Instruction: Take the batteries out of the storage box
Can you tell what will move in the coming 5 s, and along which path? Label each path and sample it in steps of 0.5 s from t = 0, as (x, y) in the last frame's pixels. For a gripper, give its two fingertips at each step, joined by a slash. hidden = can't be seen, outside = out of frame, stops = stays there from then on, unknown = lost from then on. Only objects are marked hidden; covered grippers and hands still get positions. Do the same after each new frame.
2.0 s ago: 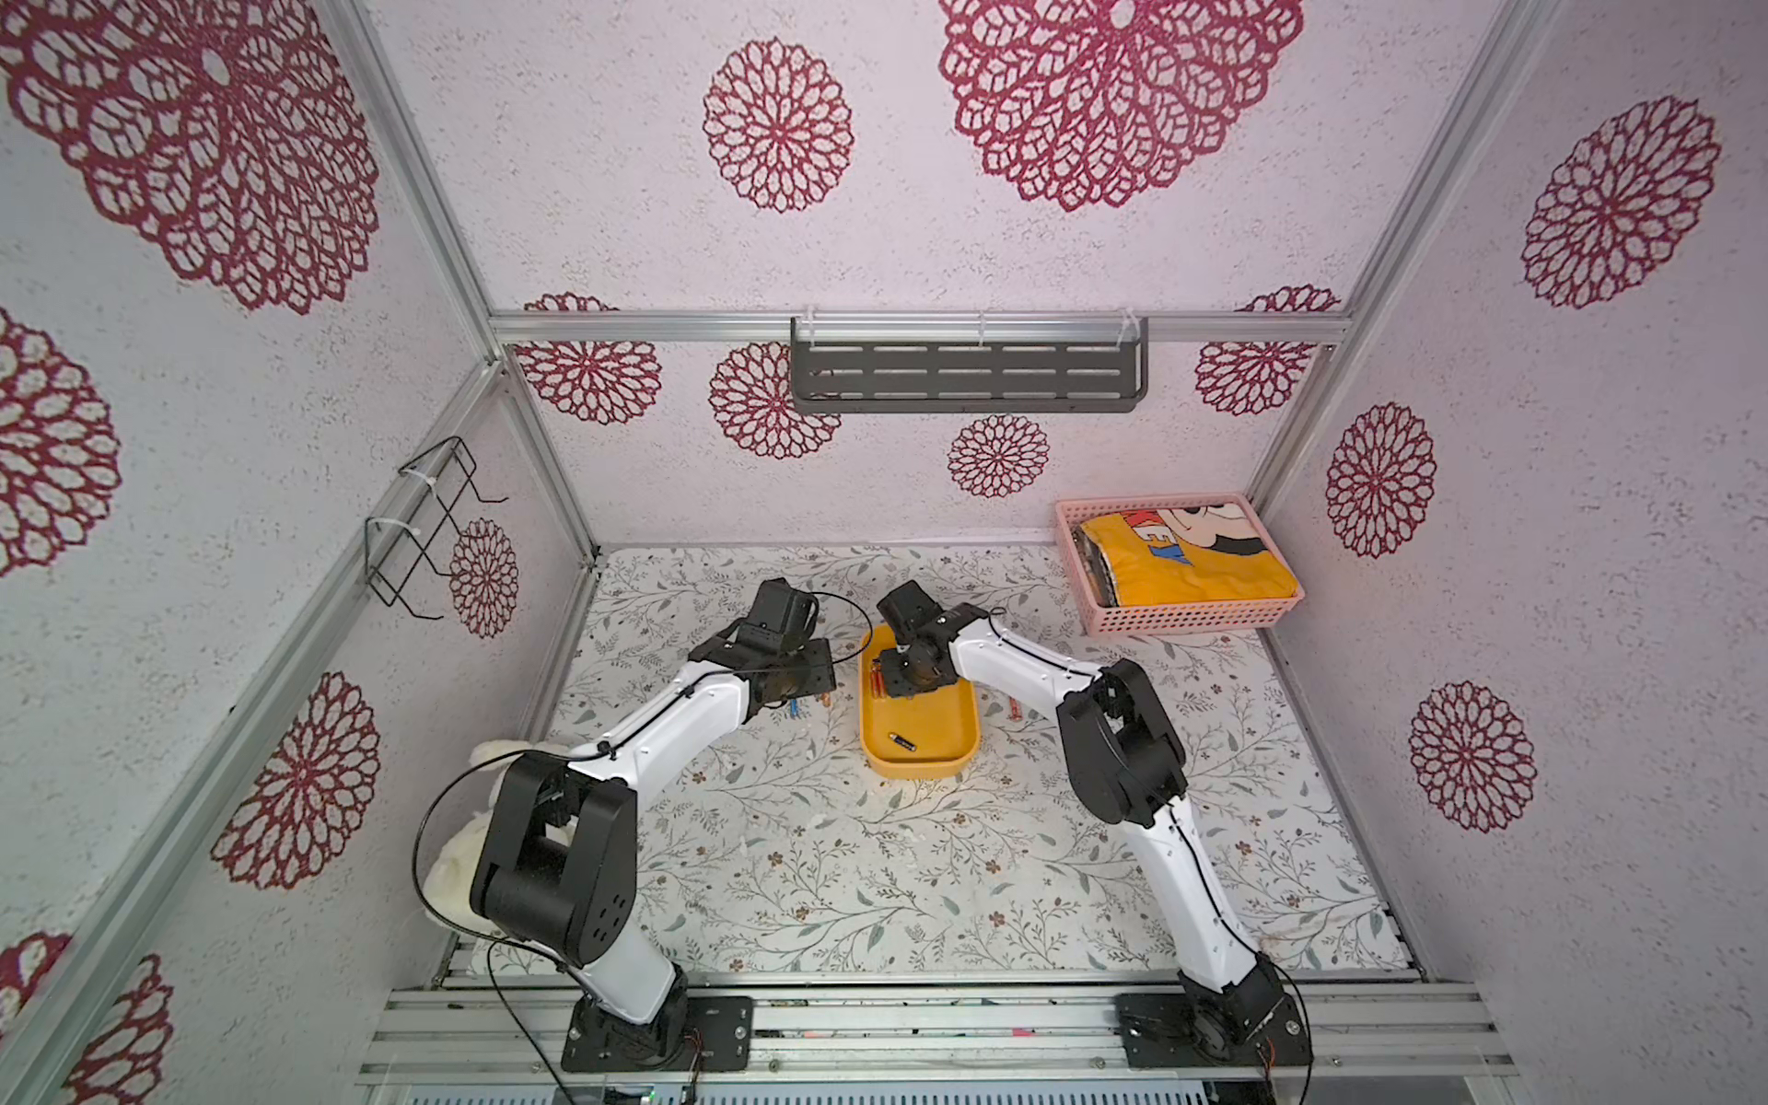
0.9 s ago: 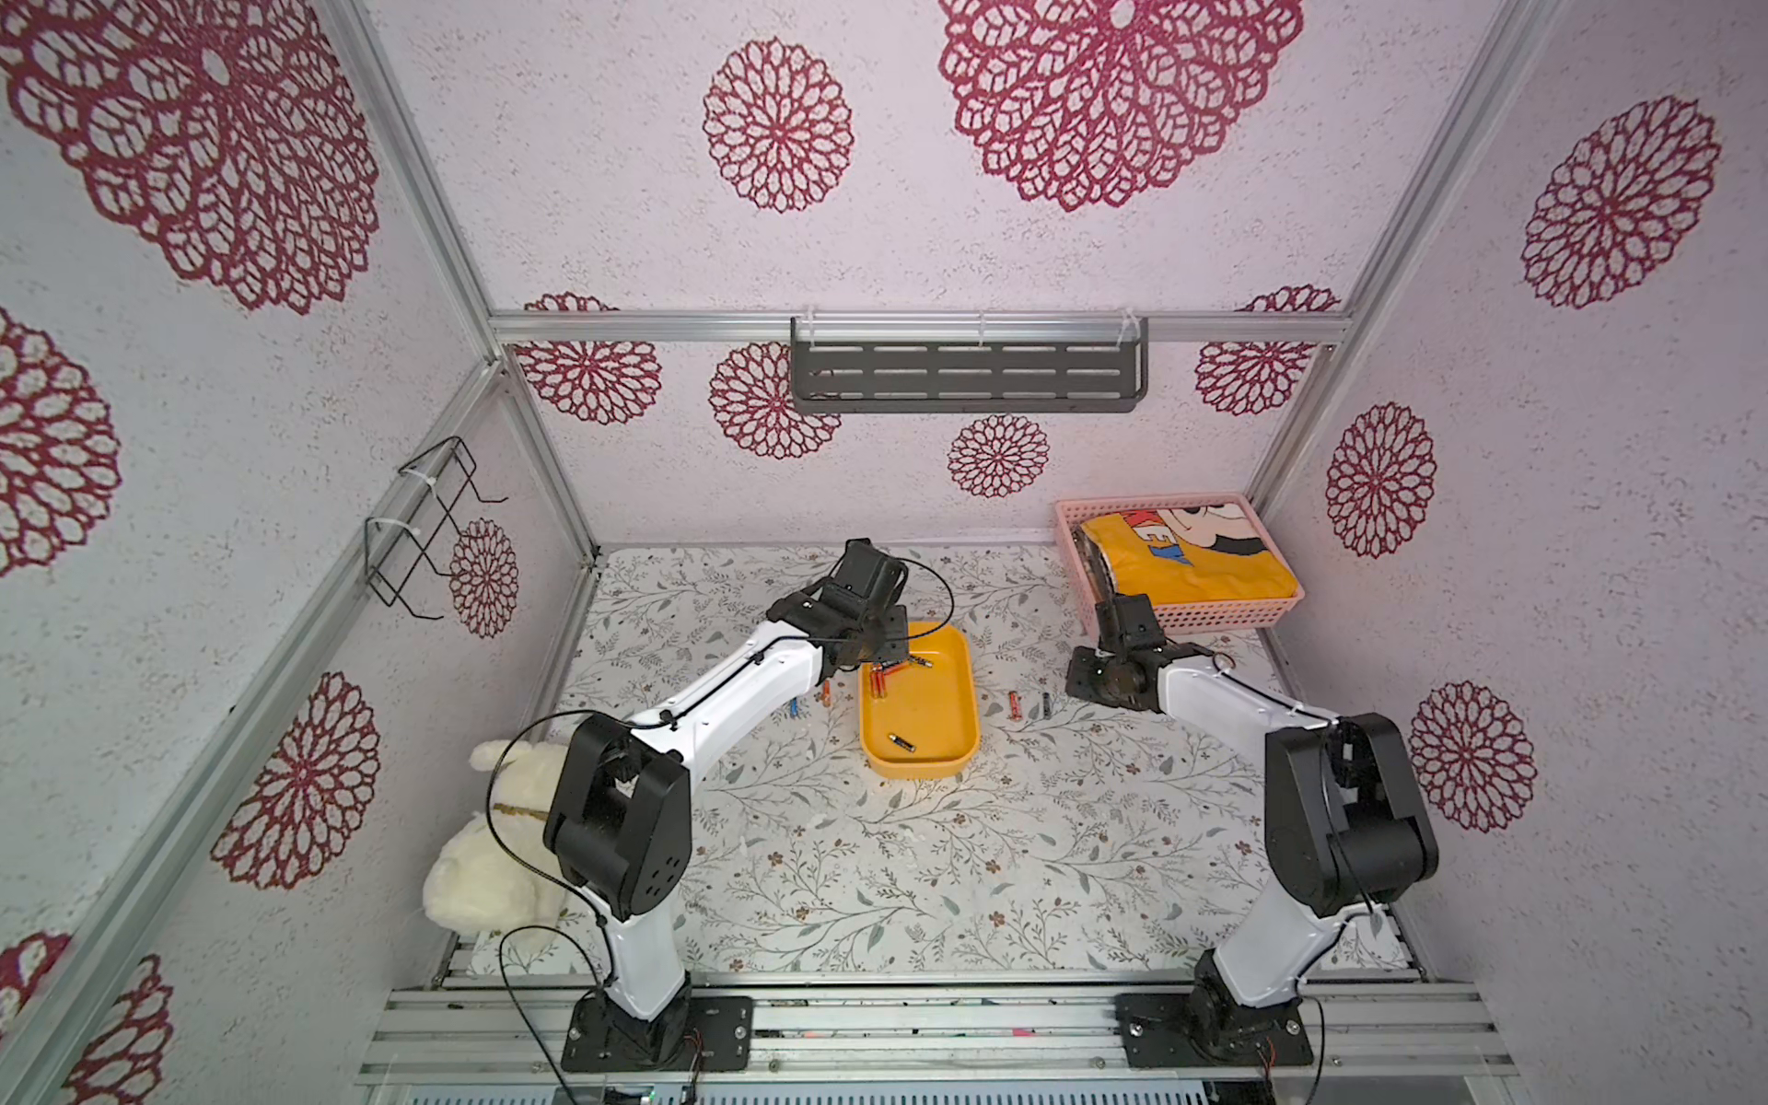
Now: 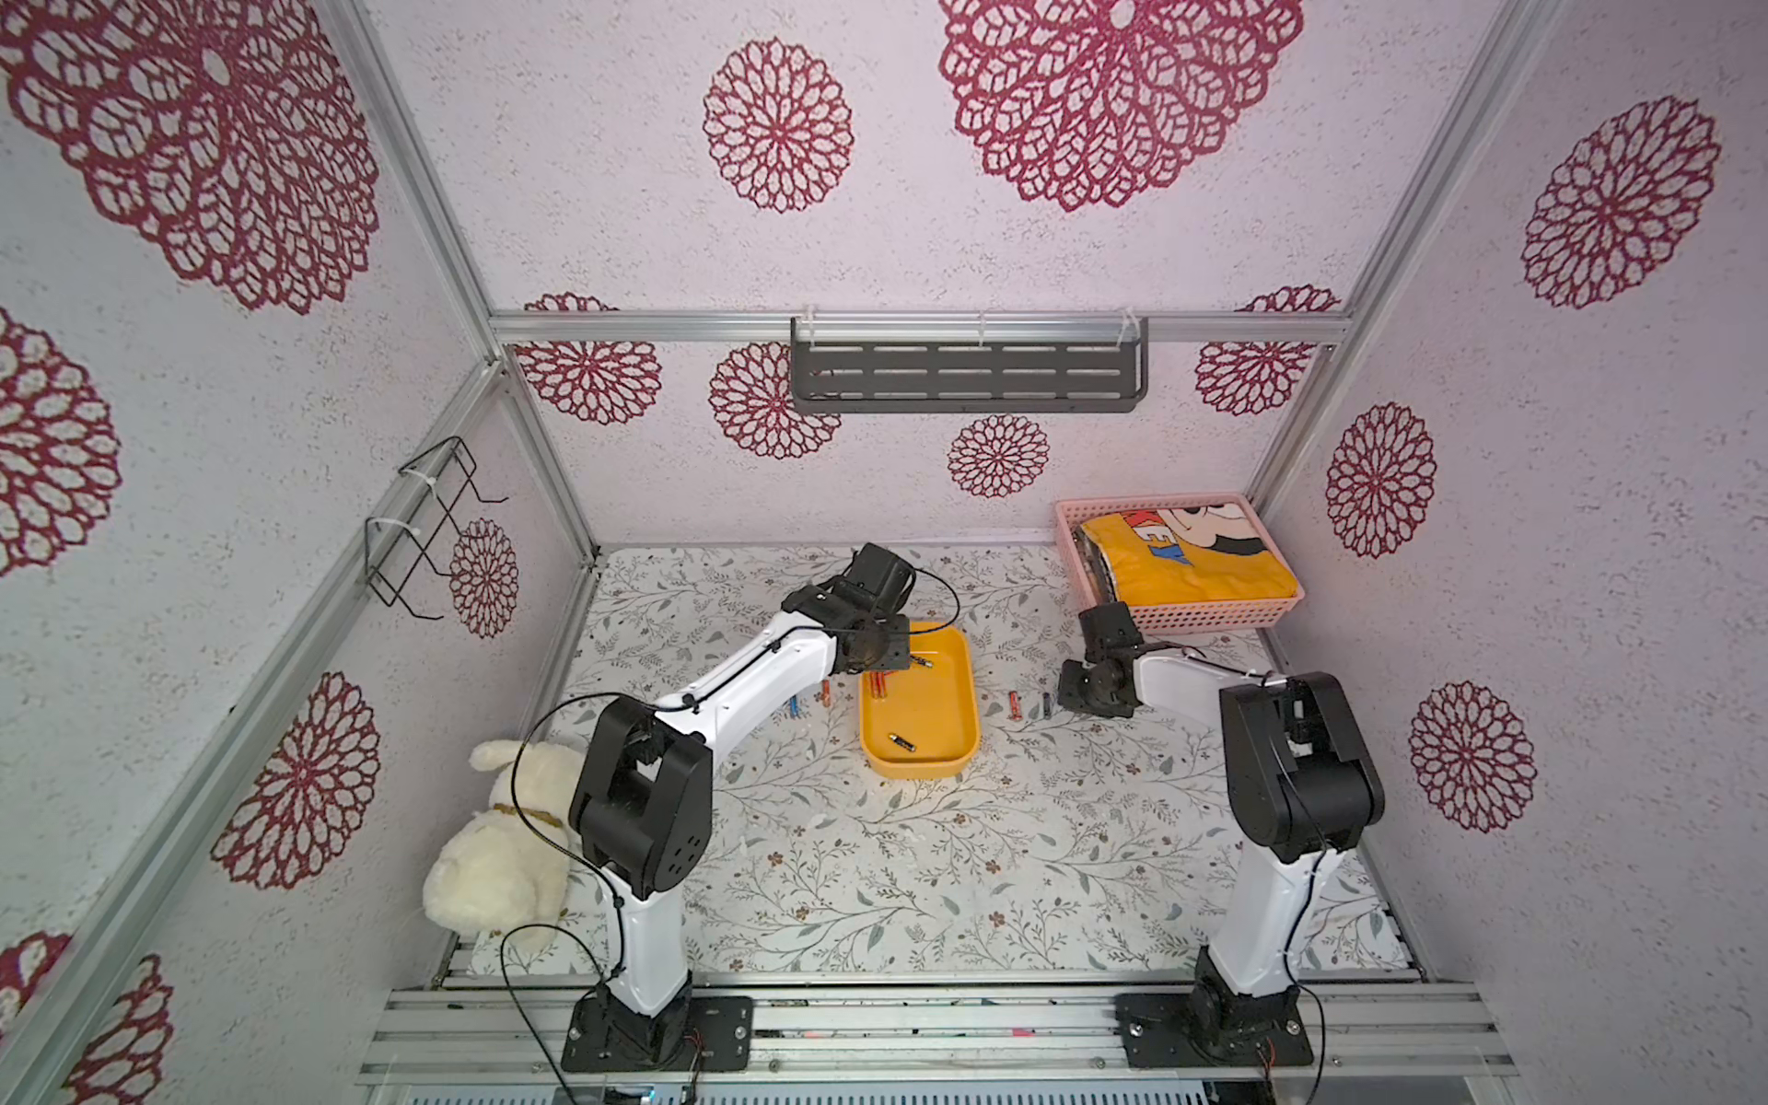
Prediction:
robot's left gripper: (862, 650)/(898, 648) (891, 649)/(920, 646) (896, 669)/(922, 667) (883, 679)/(907, 678) (877, 687)/(899, 686) (884, 685)/(893, 684) (879, 689)/(883, 689) (811, 636)/(815, 635) (755, 689)/(758, 688) (761, 704)/(765, 703) (760, 698)/(771, 696)
robot's right gripper: (1072, 696)/(1086, 699) (1074, 661)/(1098, 667) (1067, 652)/(1099, 657) (1067, 650)/(1099, 655) (1066, 650)/(1099, 656) (1067, 650)/(1100, 655) (1067, 645)/(1101, 651) (1022, 660)/(1059, 658) (965, 683)/(1001, 670) stops

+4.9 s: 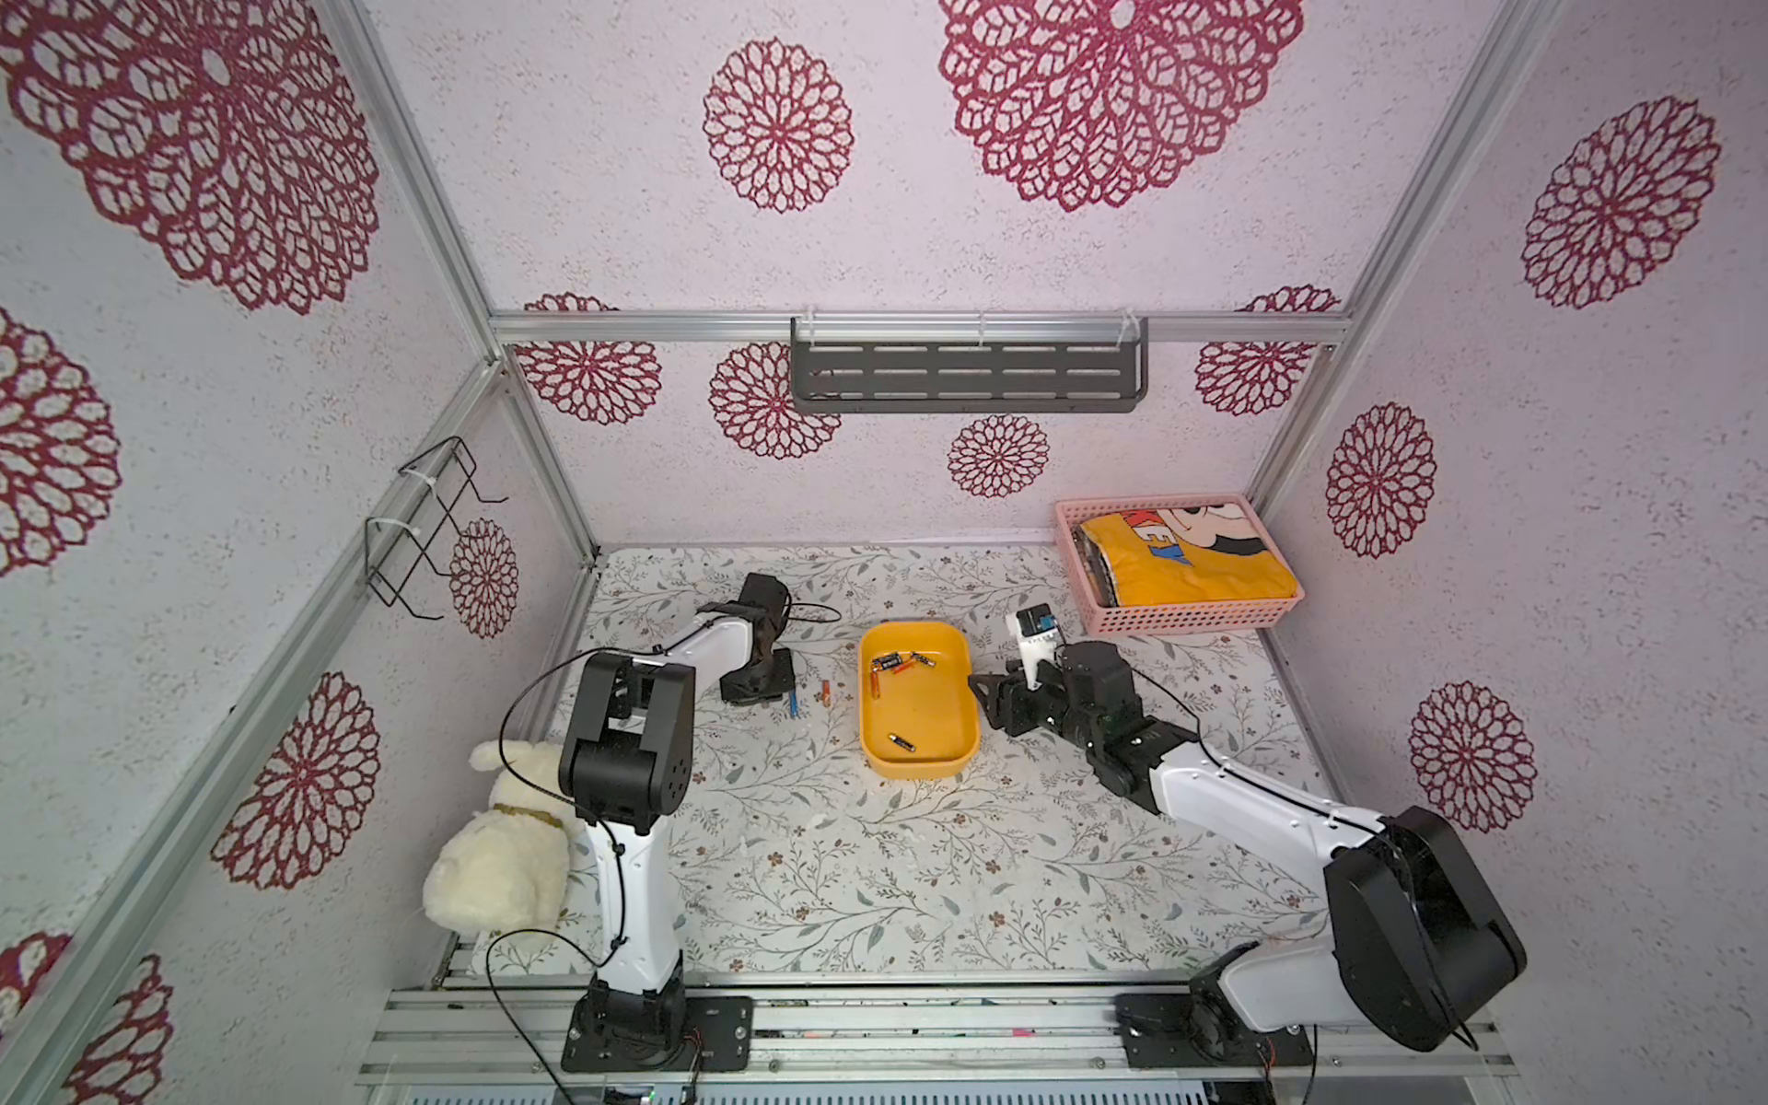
robot's left gripper: (762, 697)/(769, 696) (750, 692)/(776, 688) (726, 677)/(766, 670) (738, 706)/(782, 701) (746, 711)/(790, 706) (745, 709)/(790, 703) (747, 699)/(792, 693) (746, 695)/(791, 689) (743, 695)/(789, 689) (742, 682)/(789, 675) (748, 657)/(797, 651)
robot's right gripper: (968, 681)/(1005, 667) (948, 639)/(982, 632) (877, 656)/(905, 653) (868, 668)/(891, 665) (865, 674)/(881, 672) (879, 676)/(893, 673) (876, 682)/(887, 680) (877, 682)/(891, 680) (879, 681)/(887, 680) (884, 684)/(889, 684) (925, 653)/(930, 653)

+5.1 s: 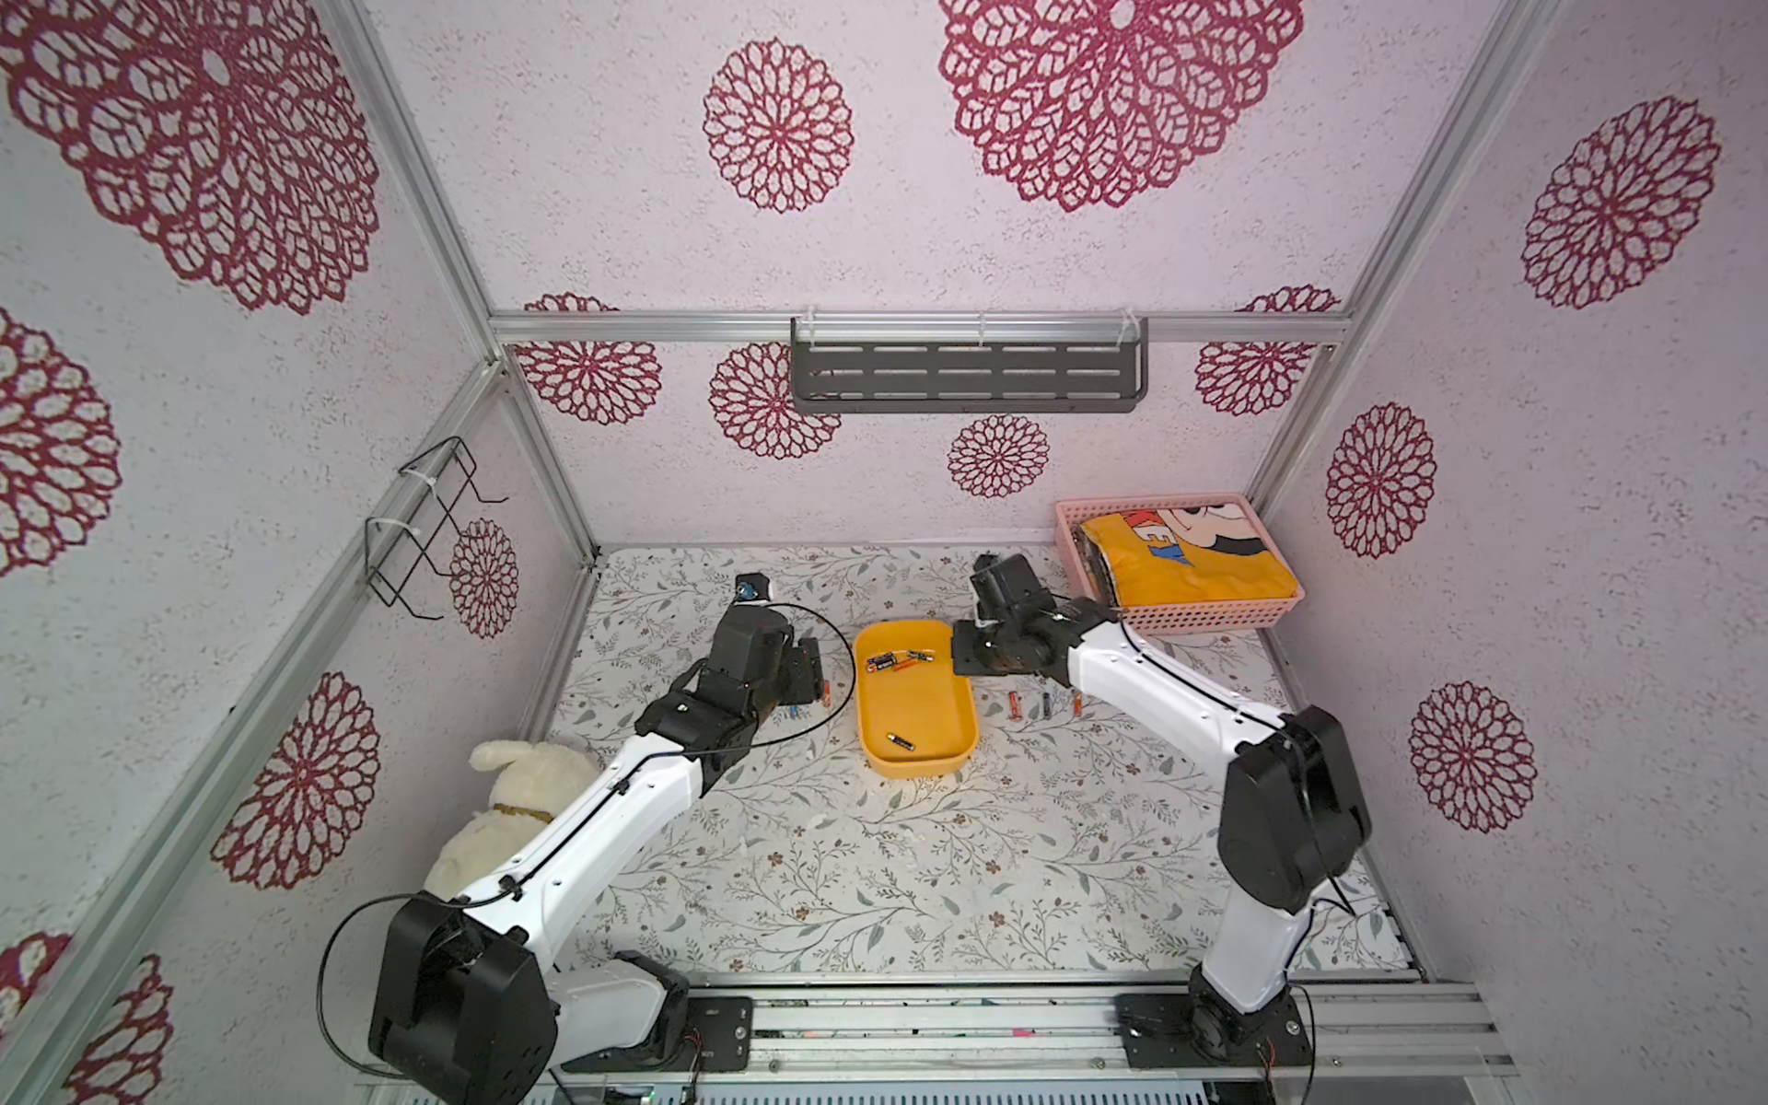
robot's left gripper: (766, 654)/(815, 650) (790, 658)/(837, 655) (789, 664)/(836, 662) (797, 647)/(843, 650) (868, 604)/(899, 615) (906, 644)/(925, 656) (903, 657)/(921, 670) (910, 661)/(917, 667) (915, 665)/(917, 666) (861, 624)/(864, 624) (817, 739)/(820, 738)
robot's right gripper: (960, 653)/(965, 653) (1023, 751)/(1028, 751) (1021, 748)/(1026, 749) (1015, 743)/(1031, 745) (1039, 681)/(1066, 686) (1052, 687)/(1080, 693) (1053, 679)/(1081, 685) (1064, 685)/(1094, 691) (1074, 681)/(1106, 687) (1036, 677)/(1070, 678) (946, 666)/(977, 656)

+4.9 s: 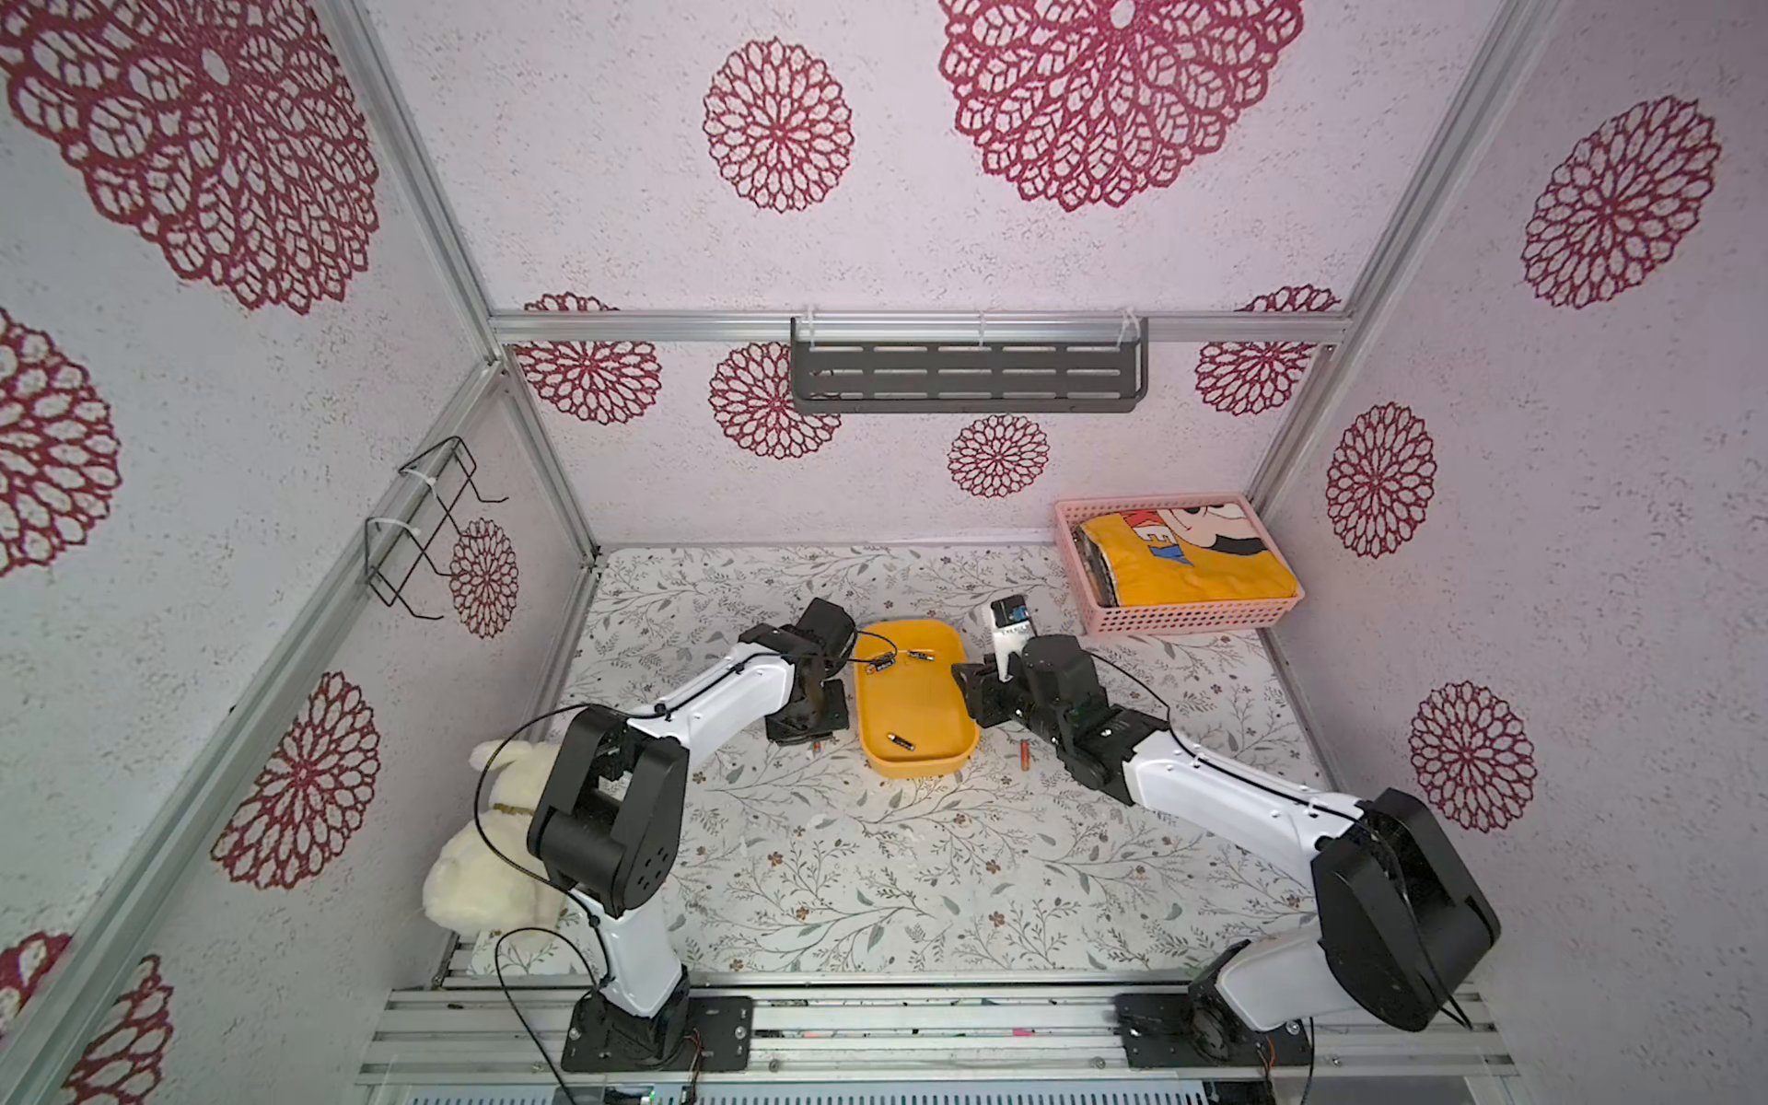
robot's left gripper: (814, 734)/(817, 733) (825, 742)/(828, 741) (814, 744)/(834, 741) (800, 707)/(833, 702) (785, 704)/(819, 697) (781, 705)/(816, 699) (785, 701)/(819, 695) stops
robot's right gripper: (954, 669)/(986, 660) (928, 657)/(958, 644) (915, 651)/(943, 639) (912, 646)/(934, 633) (910, 651)/(930, 638) (917, 647)/(918, 647) (913, 655)/(926, 649) (914, 642)/(934, 633) (918, 656)/(935, 649) (915, 659)/(926, 657) (917, 657)/(919, 657)

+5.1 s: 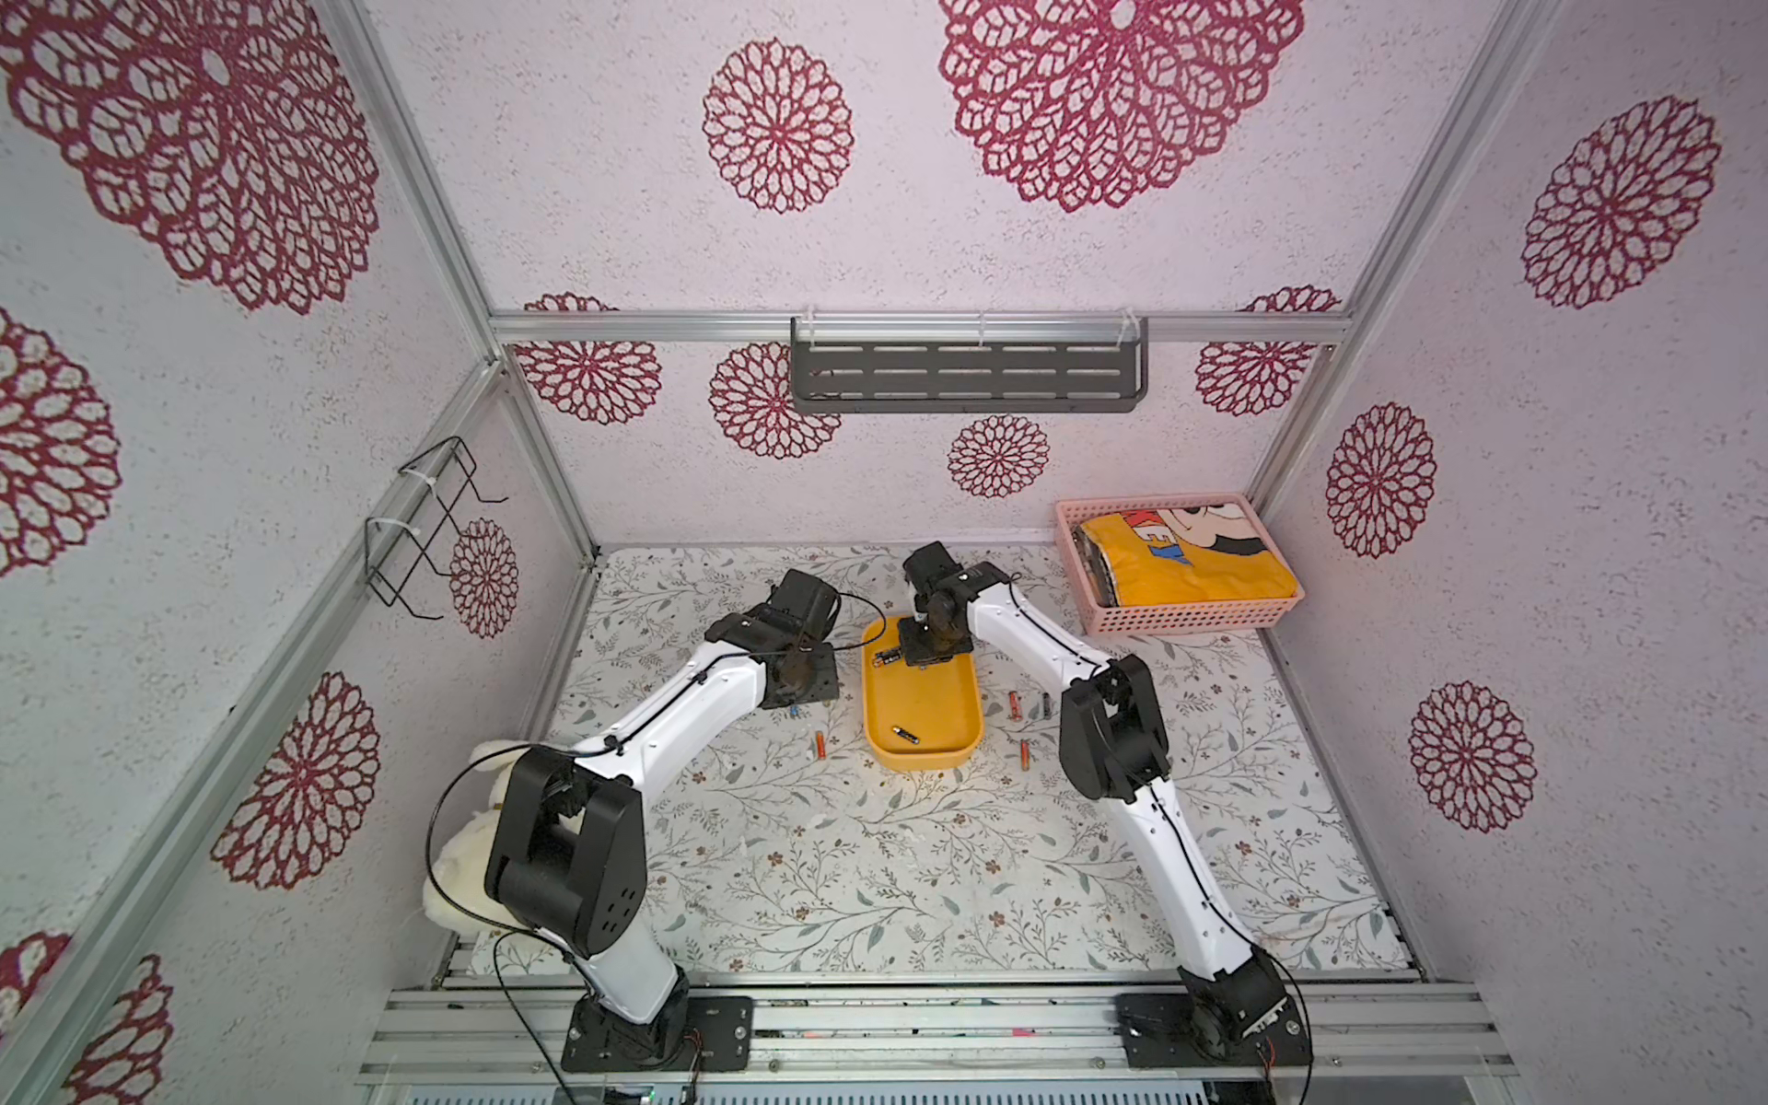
robot's left gripper: (788, 687)/(824, 682) (787, 669)/(824, 664) (789, 669)/(826, 667) (790, 670)/(827, 670) (806, 653)/(843, 658) (821, 622)/(858, 631) (902, 614)/(917, 622) (904, 656)/(920, 666) (886, 656)/(902, 666) stops
robot's right gripper: (917, 655)/(919, 655) (946, 614)/(948, 614) (1050, 750)/(1053, 750) (1052, 742)/(1055, 742) (1051, 741)/(1056, 741) (1047, 745)/(1067, 746) (1067, 698)/(1099, 702) (1078, 705)/(1113, 709) (1077, 703)/(1113, 706) stops

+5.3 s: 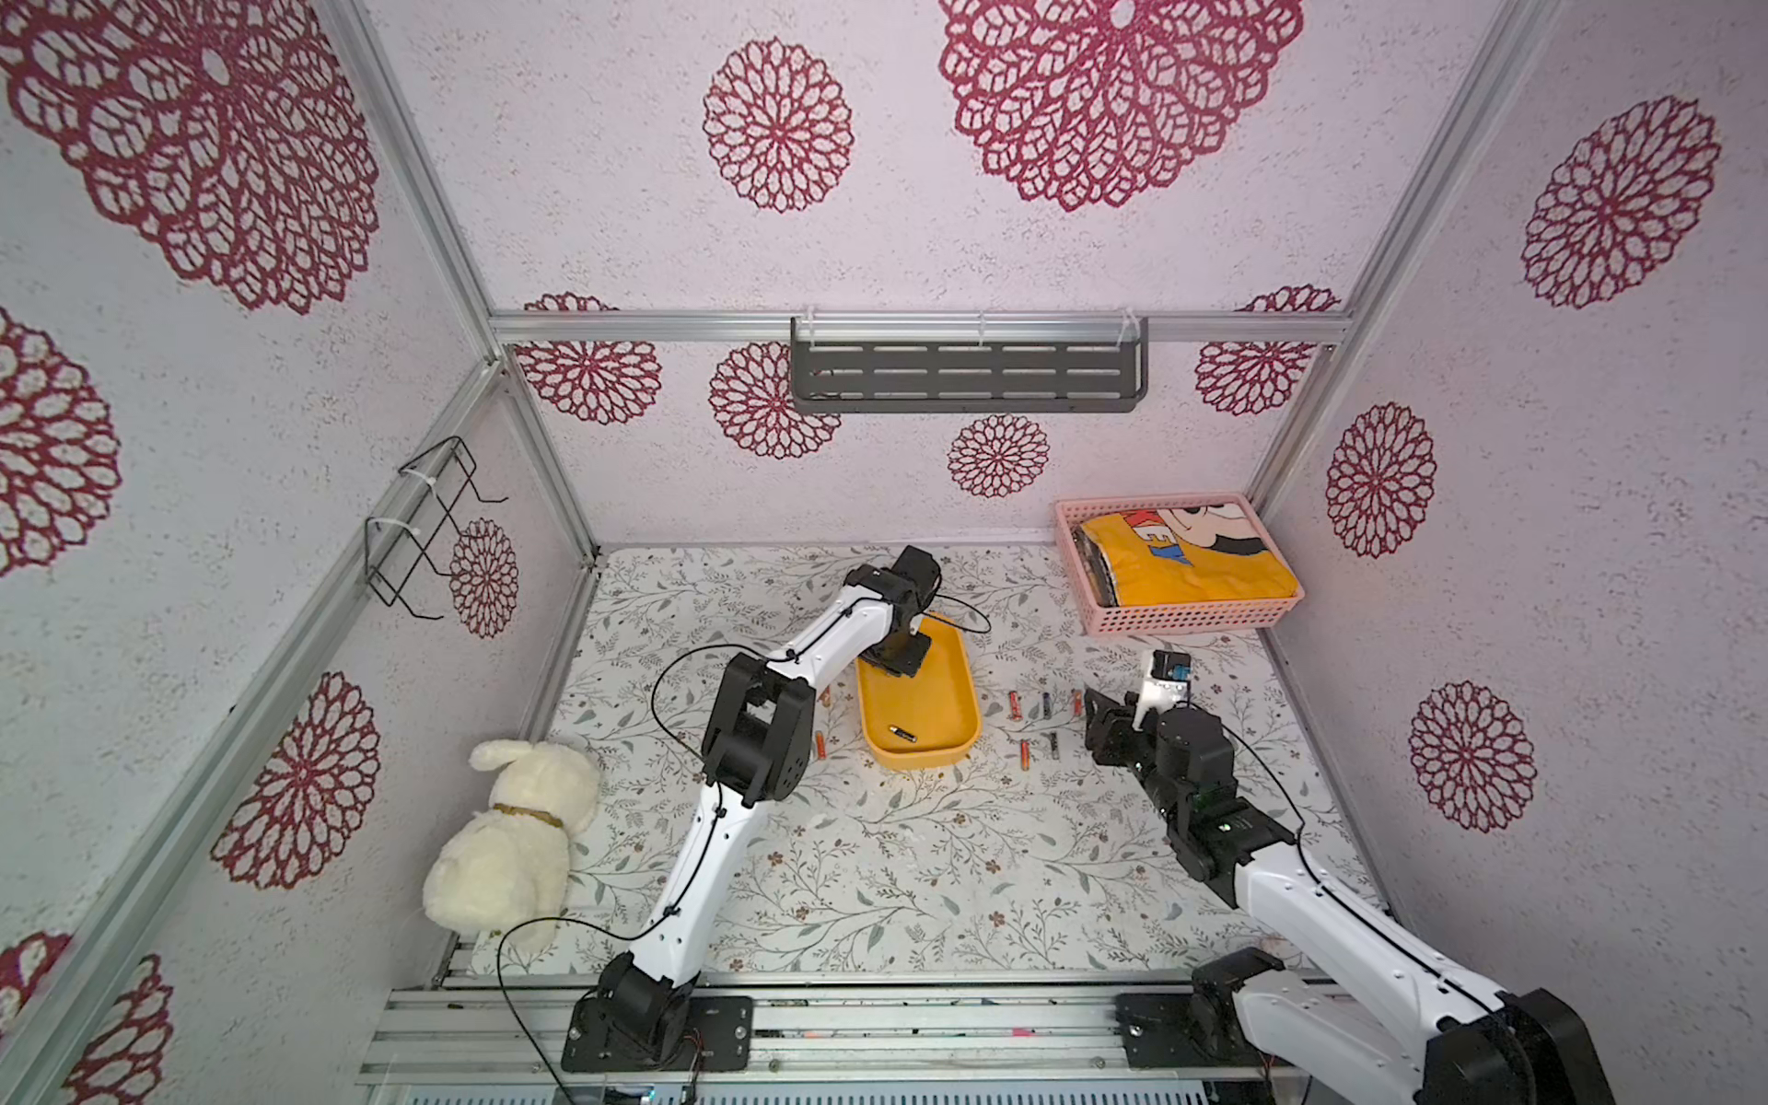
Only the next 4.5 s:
robot's left gripper: (893, 664)/(898, 666) (846, 621)/(852, 621) (788, 750)/(795, 749) (790, 755)/(797, 754) (772, 748)/(799, 745) (739, 696)/(777, 688) stops
robot's right gripper: (1087, 694)/(1125, 697) (1030, 676)/(1068, 673) (962, 660)/(999, 653) (944, 662)/(979, 657) (896, 644)/(928, 646) (877, 645)/(908, 654) (867, 637)/(896, 644) (883, 650)/(894, 651) (897, 660)/(903, 660) (897, 667)/(904, 667)

